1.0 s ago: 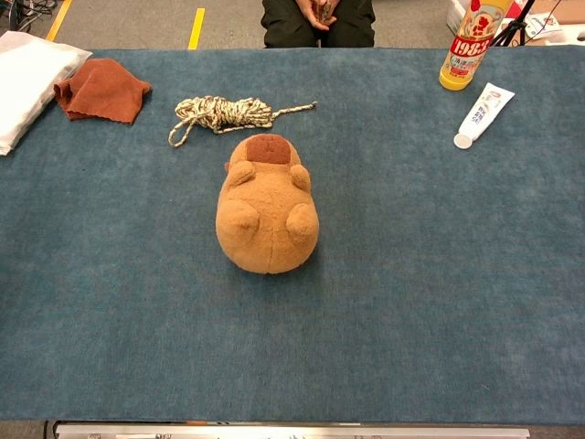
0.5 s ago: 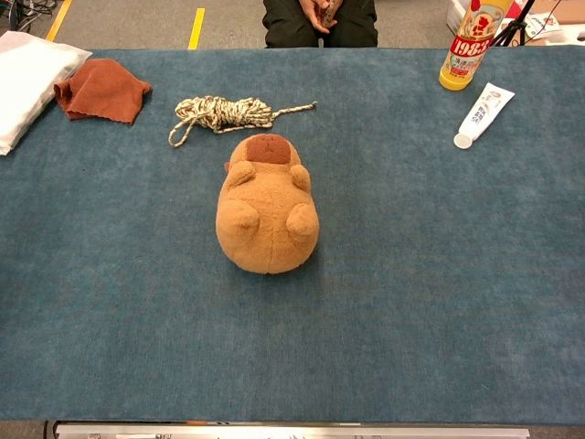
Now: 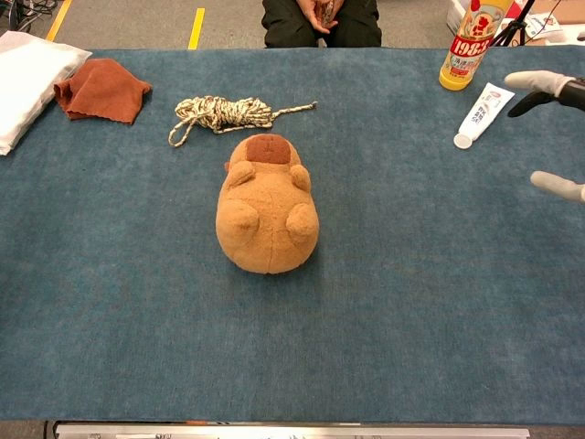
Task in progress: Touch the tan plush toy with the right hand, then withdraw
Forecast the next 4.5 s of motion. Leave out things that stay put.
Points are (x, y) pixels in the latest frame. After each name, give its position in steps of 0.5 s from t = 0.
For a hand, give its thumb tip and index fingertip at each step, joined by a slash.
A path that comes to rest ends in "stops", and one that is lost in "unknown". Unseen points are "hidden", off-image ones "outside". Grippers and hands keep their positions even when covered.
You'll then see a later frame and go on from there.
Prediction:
right robot hand: (533, 177)/(506, 80) (431, 149)/(377, 128) (365, 182)/(329, 166) (325, 197)/(296, 183) (310, 213)/(283, 200) (306, 217)/(279, 205) (303, 209)/(275, 197) (301, 209)/(274, 197) (305, 212)/(278, 201) (335, 169)/(306, 151)

